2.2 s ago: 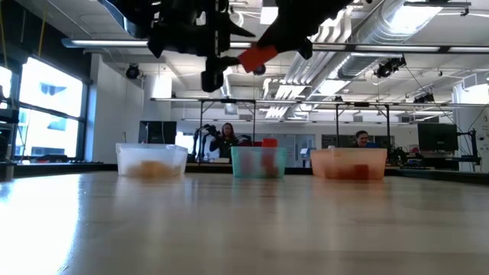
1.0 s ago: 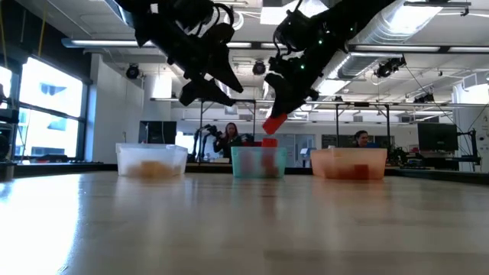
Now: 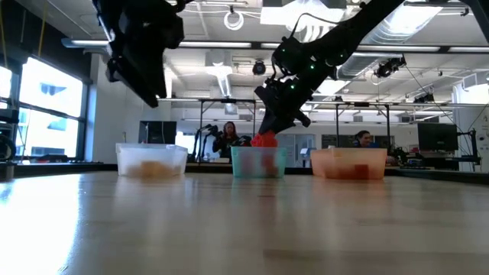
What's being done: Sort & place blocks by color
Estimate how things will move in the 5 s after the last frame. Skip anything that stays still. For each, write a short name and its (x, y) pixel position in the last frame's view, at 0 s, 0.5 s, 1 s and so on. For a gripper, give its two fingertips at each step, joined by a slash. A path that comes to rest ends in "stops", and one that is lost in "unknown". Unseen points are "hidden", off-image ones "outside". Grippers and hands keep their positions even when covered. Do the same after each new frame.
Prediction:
orange-red rectangular block: (263, 140) (257, 162) stops
robot's left gripper: (158, 106)/(165, 98) (130, 105)/(131, 97) (109, 95)/(93, 86) (56, 70)/(12, 50) outside outside outside outside outside (62, 146)/(30, 143) (181, 109)/(175, 105)
robot's right gripper: (261, 134)/(265, 136) (256, 130)/(265, 134) (249, 97)/(259, 107) (237, 78)/(249, 91) (233, 66)/(247, 81) (234, 63)/(249, 78) (239, 69)/(254, 83) (241, 71)/(256, 86) (241, 69)/(256, 84) (230, 45)/(244, 69) (223, 21)/(237, 51)

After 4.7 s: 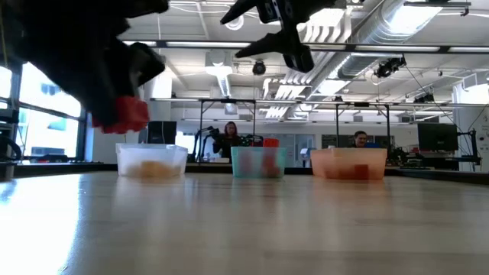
dark red block: (121, 115) (191, 87) (210, 68) (231, 56) (236, 56) (246, 69) (285, 107) (312, 116) (340, 125) (349, 141) (347, 159)
robot's left gripper: (133, 126)/(118, 123) (199, 97)/(196, 93) (216, 77)/(216, 72) (237, 63)/(237, 59) (241, 61)/(241, 58) (243, 58)/(244, 53) (234, 70)/(236, 66) (231, 74)/(235, 71) (220, 52)/(226, 48) (202, 35)/(208, 25) (179, 45)/(181, 31)
robot's right gripper: (223, 27)/(236, 55) (223, 21)/(237, 51) (222, 37)/(235, 62) (224, 49)/(237, 72) (226, 55)/(235, 70) (233, 67)/(237, 74) (278, 116)/(284, 119) (323, 132)/(328, 132) (345, 124)/(349, 123) (346, 142)/(350, 142) (344, 143)/(352, 143)

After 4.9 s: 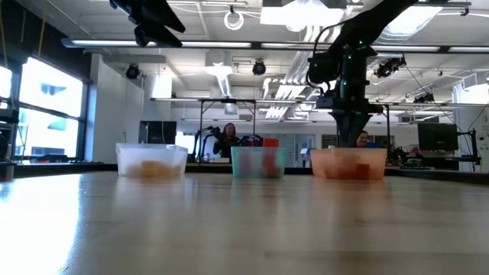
dark red block: (348, 156) (346, 170) stops
robot's left gripper: (182, 45)/(185, 32) (170, 46)/(170, 30) (152, 49)/(149, 30) (136, 67)/(131, 47) (127, 73)/(120, 54) (132, 82)/(127, 63) stops
robot's right gripper: (345, 143)/(352, 143) (336, 133)/(346, 136) (309, 92)/(318, 99) (279, 39)/(285, 53) outside/(288, 13) outside outside (378, 9)/(374, 25) (383, 55)/(379, 70) (384, 67)/(379, 81) (384, 72)/(379, 86)

